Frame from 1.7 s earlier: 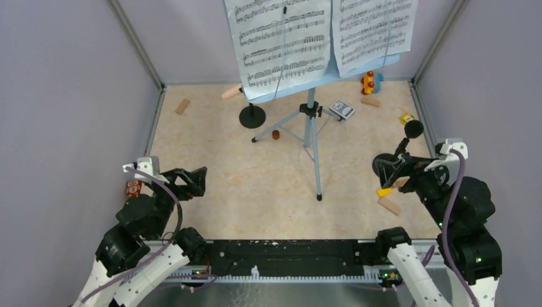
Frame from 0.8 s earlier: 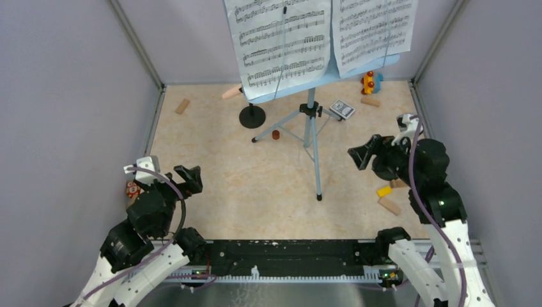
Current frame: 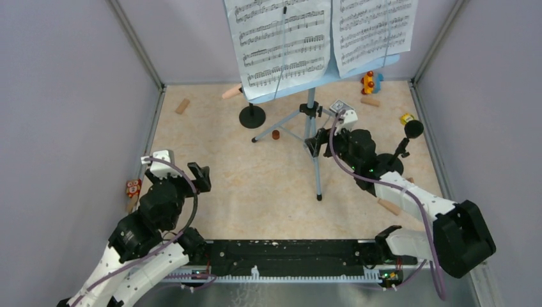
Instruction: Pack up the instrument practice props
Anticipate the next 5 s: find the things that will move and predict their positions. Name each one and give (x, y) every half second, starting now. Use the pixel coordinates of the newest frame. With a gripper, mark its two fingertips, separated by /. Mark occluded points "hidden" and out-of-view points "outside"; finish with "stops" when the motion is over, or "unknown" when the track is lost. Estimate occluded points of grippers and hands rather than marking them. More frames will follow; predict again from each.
light blue tripod music stand: (316, 56) (310, 54) (304, 52) (287, 50) (279, 50) (276, 50) stops
sheet music page: (280, 43) (273, 40) (266, 37) (245, 35) (235, 35) (231, 34) stops
sheet music page: (373, 31) (366, 30) (359, 29) (339, 29) (329, 30) (327, 31) stops
robot's left gripper: (180, 171)/(207, 167) (181, 170)/(208, 167) (180, 170)/(207, 166) (180, 170)/(207, 166) (179, 170)/(206, 166) (178, 170)/(205, 166) (178, 171)/(205, 166) (169, 135)/(200, 135) (192, 81)/(225, 87) (203, 84)/(235, 92) (197, 90)/(229, 97)
robot's right gripper: (306, 140)/(325, 134) (301, 128)/(316, 123) (295, 122)/(305, 118) (275, 120)/(285, 116) (276, 119)/(287, 117) (275, 120)/(286, 120) (274, 127)/(293, 124) (283, 149)/(299, 139) (288, 79)/(302, 70) (270, 53)/(283, 49) (267, 51)/(281, 47)

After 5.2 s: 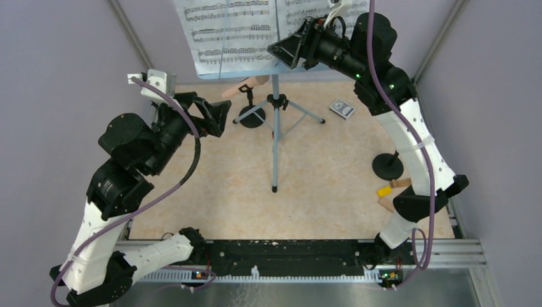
robot's left gripper: (199, 93)/(230, 100) (200, 94)/(231, 101) (199, 95)/(230, 102) (197, 94)/(229, 100) (182, 81)/(214, 82) (198, 48)/(232, 50) (198, 36)/(233, 36) (200, 32)/(229, 33) (202, 34)/(231, 37) (219, 35)/(237, 38) (226, 38)/(226, 38)
robot's right gripper: (269, 48)/(283, 44) (267, 45)/(281, 41) (261, 46)/(273, 41) (258, 40)/(266, 35) (255, 31)/(259, 28) (256, 26)/(257, 25) (257, 28)/(257, 28) stops

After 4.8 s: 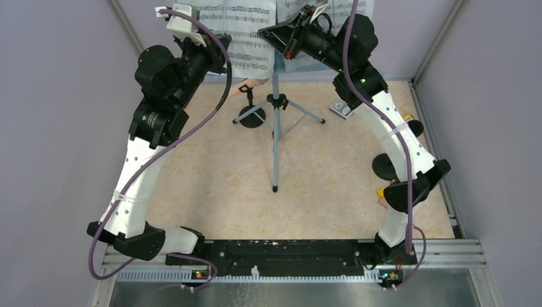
sheet music page: (230, 38) (246, 44) (262, 51) (257, 91) (252, 133) (229, 153) (204, 156) stops
robot's left gripper: (227, 35)/(227, 35) (224, 40)/(224, 40) (222, 40)/(222, 40) (221, 41)/(226, 42) (199, 49)/(228, 55) (155, 120)/(187, 121) (165, 150)/(194, 148) (172, 156)/(200, 154) (159, 151)/(188, 149) (181, 120)/(209, 128) (221, 68)/(246, 77)
robot's right gripper: (258, 31)/(259, 31) (248, 49)/(248, 48) (284, 63)/(284, 63) (321, 130)/(322, 130) (283, 156)/(283, 155) (234, 173)/(234, 173) (212, 159)/(213, 159) (215, 163)/(225, 164) (237, 173)/(253, 170) (249, 189)/(263, 170) (312, 96)/(338, 81)

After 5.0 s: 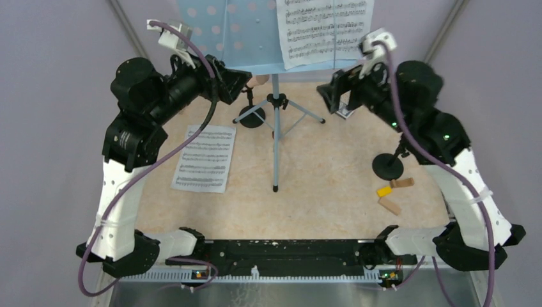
sheet music page: (325, 31) (325, 31) (325, 31) (325, 31) (326, 30) (327, 30) (329, 31) (323, 30) (298, 32) (212, 40) (169, 88)
robot's left gripper: (224, 63)/(248, 72) (253, 29)/(280, 38) (257, 13)/(285, 18) (264, 15)/(292, 20) (275, 18)/(301, 24) (285, 19)/(304, 24) (297, 24)/(298, 24) (292, 23)/(292, 23) (272, 22)/(272, 22) (191, 53)/(191, 53) (163, 125)/(163, 125)
robot's right gripper: (318, 87)/(345, 73) (344, 39)/(368, 33) (333, 34)/(347, 34) (330, 25)/(338, 26) (330, 24)/(330, 24) (330, 23)/(330, 23) (330, 25)/(330, 25) (332, 26)/(333, 26) (333, 24)/(334, 24) (333, 25)/(334, 25) (333, 39)/(344, 37)

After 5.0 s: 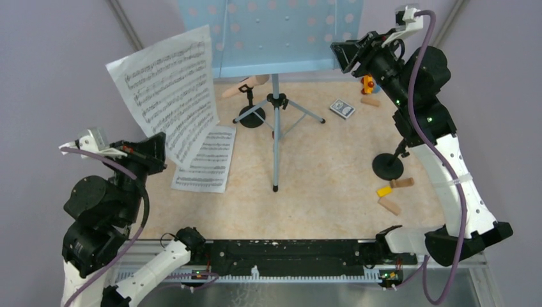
light blue tripod music stand: (274, 49) (274, 49) (274, 49) (274, 49) (274, 49) (274, 49) (274, 49) (274, 49) (275, 49) (277, 48) (287, 54)
sheet music page: (169, 94) (213, 145) (215, 145) (215, 147) (211, 153) stops
robot's left gripper: (163, 132)/(163, 132) (202, 170)/(202, 170) (210, 155)/(210, 155) (210, 145)/(210, 145) (189, 150)/(201, 151) (172, 143)/(196, 141) (211, 151)/(231, 148) (259, 145)/(281, 149) (271, 117)/(293, 119) (283, 120)/(292, 122) (291, 130)/(294, 131)
robot's right gripper: (333, 43)/(346, 41) (350, 93)/(363, 90) (346, 126)/(359, 123) (339, 135)/(351, 133) (337, 140)/(349, 138) (337, 143)/(349, 141) (330, 151)/(341, 149) (328, 153)/(339, 151) (331, 157)/(342, 155) (332, 159)/(343, 157) (334, 161)/(346, 159)

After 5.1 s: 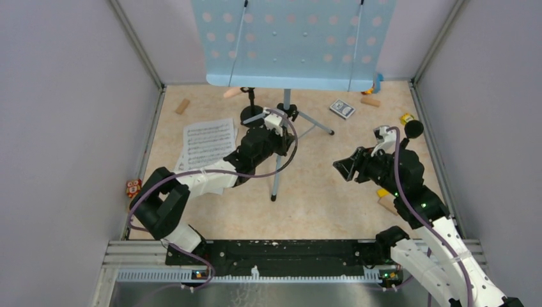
light blue tripod music stand: (290, 56) (296, 64) stops
robot's left gripper: (293, 136)/(295, 137) (299, 154)/(301, 155) (289, 170)/(302, 178) (266, 151)/(286, 165) (269, 123)/(284, 140) (286, 114)/(296, 131) (296, 119)/(299, 127) stops
robot's right gripper: (335, 162)/(346, 160) (335, 163)/(347, 161) (331, 162)/(341, 160) (329, 161)/(338, 160) (328, 163)/(336, 162) (328, 163)/(336, 162) (327, 163)/(336, 163) (321, 151)/(328, 152) (302, 141)/(307, 142) (300, 133)/(302, 134) (298, 133)/(299, 133)

